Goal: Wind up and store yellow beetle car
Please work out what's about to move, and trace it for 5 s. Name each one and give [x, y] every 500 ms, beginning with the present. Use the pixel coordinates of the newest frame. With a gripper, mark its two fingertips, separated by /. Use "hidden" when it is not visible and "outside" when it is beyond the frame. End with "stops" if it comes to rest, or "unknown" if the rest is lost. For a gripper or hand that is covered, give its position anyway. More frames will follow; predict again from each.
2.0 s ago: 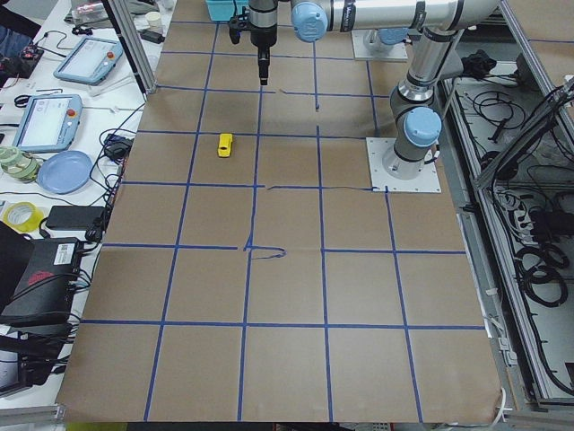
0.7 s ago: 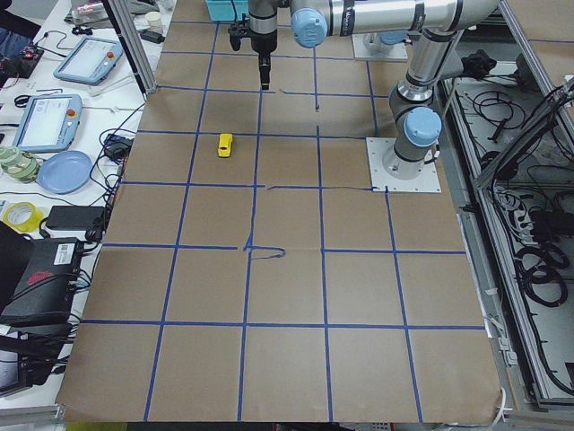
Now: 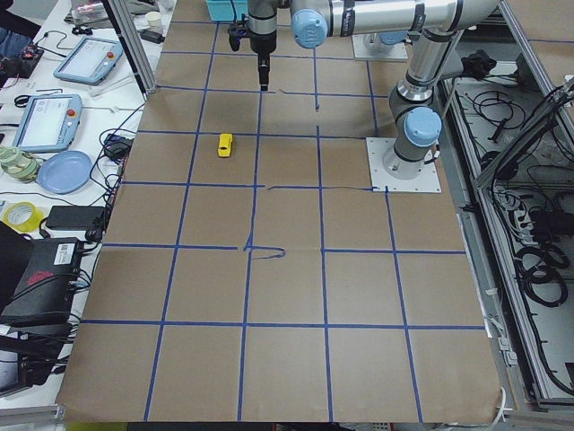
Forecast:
black robot gripper: [264, 91]/[264, 84] [262, 93]/[263, 86] [260, 95]/[263, 88] [258, 97]/[262, 90] [245, 110]/[255, 105] [230, 123]/[247, 121] [215, 137]/[239, 137] [215, 144]/[236, 145] [216, 145]/[234, 146] [217, 144]/[232, 145] [217, 140]/[231, 141]

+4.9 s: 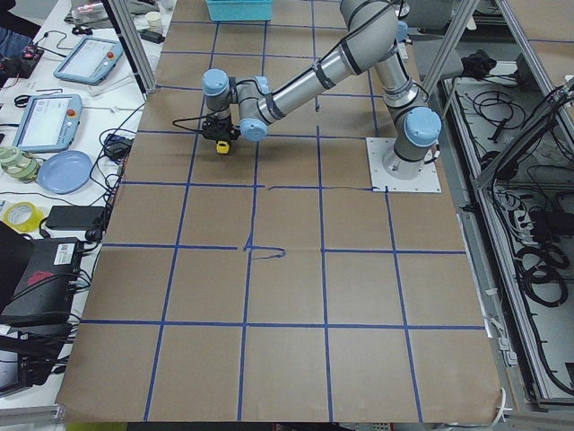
yellow toy beetle car: [223, 142] [224, 127] [225, 120] [226, 119] [225, 125] [224, 133] [223, 141] [223, 150] [223, 161] [224, 164] [227, 152]
black robot gripper: [217, 143]/[231, 144] [218, 128]/[231, 129] [219, 121]/[232, 122] [220, 120]/[232, 120] [219, 126]/[232, 127] [218, 134]/[231, 135] [217, 141]/[231, 142] [216, 151]/[230, 152] [216, 162]/[230, 163] [215, 169]/[230, 170] [213, 168]/[230, 170]

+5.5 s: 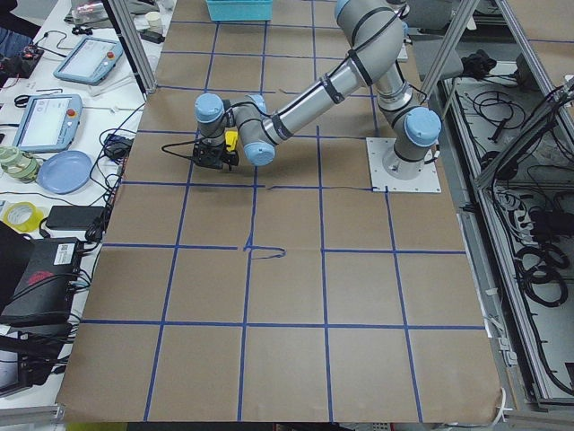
yellow toy beetle car: [231, 140] [250, 61] hidden hidden [261, 30] hidden hidden hidden hidden hidden hidden
black robot gripper: [211, 168]/[231, 170] [214, 153]/[227, 159] [218, 138]/[224, 146] [222, 124]/[223, 133] [231, 106]/[231, 115] [241, 98]/[239, 107] [251, 91]/[246, 100] [259, 86]/[253, 95] [262, 81]/[256, 89] stops

